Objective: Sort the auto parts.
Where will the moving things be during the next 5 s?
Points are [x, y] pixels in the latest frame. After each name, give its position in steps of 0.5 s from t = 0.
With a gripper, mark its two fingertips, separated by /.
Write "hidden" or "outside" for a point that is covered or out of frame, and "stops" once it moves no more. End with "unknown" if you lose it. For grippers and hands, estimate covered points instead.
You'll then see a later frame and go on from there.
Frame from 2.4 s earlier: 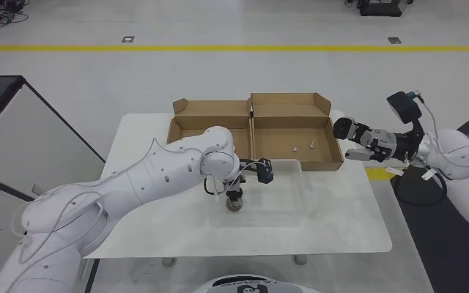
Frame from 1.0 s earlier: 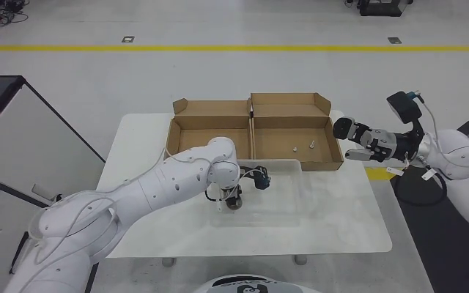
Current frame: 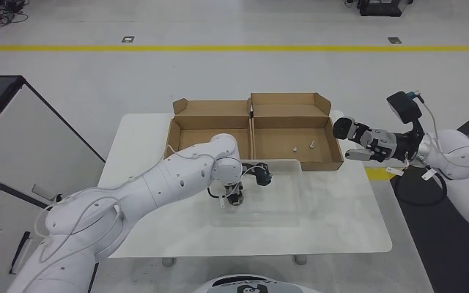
metal flange hub: [235, 199] [235, 199] [235, 199] [235, 199] [237, 194] [245, 191] [252, 186] [251, 185] [248, 185] [242, 167] [234, 160]
robot's left gripper: [234, 188]/[236, 206] [234, 188]/[236, 205] [234, 188]/[236, 206] [233, 189]/[236, 205] [234, 190]/[235, 194] [242, 188]/[243, 193] [251, 181]/[251, 187] [248, 181]/[248, 187] [248, 180]/[247, 186] [241, 162]/[240, 168] [234, 153]/[231, 161]

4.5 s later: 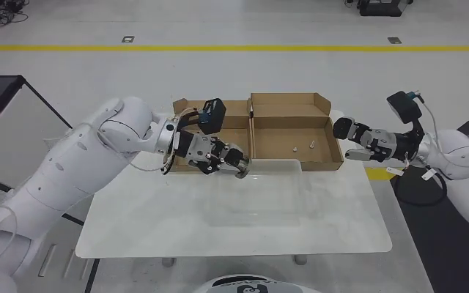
metal flange hub: [242, 167] [234, 160] [206, 151] [169, 147] [124, 145] [92, 143] [143, 145] [112, 143] [138, 142] [143, 141] [107, 132]
robot's left gripper: [241, 162]/[240, 168] [234, 153]/[231, 161] [196, 139]/[188, 149] [197, 140]/[189, 150] [126, 137]/[109, 149] [95, 131]/[76, 145] [161, 138]/[150, 149] [99, 127]/[81, 141] [122, 124]/[107, 136] [147, 131]/[135, 143] [115, 122]/[99, 134]

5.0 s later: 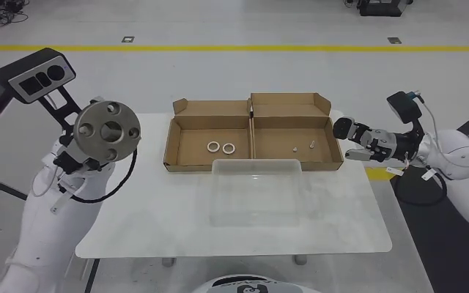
metal flange hub: [107, 132] [108, 132] [172, 135] [226, 110] [237, 112] [223, 113] [210, 117] [199, 131] [193, 142] [194, 148] [195, 150]
robot's left gripper: [115, 122]/[99, 134] [116, 123]/[100, 134] [175, 127]/[165, 136] [226, 107]/[223, 113] [234, 110]/[235, 114] [224, 105]/[226, 109] [206, 115]/[208, 118] [195, 128]/[196, 132] [190, 139]/[191, 143] [193, 145]/[194, 148] [192, 146]/[194, 150]

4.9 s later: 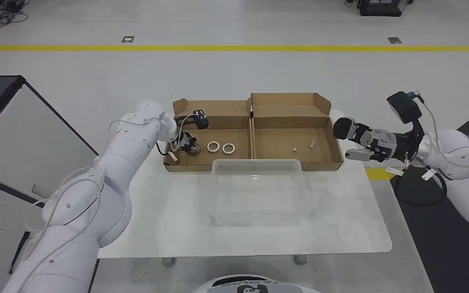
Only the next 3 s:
robot's left gripper: [192, 145]/[194, 149] [190, 139]/[198, 155] [192, 117]/[206, 145] [217, 103]/[227, 134] [205, 105]/[208, 149] [169, 109]/[170, 162] [167, 110]/[169, 163]

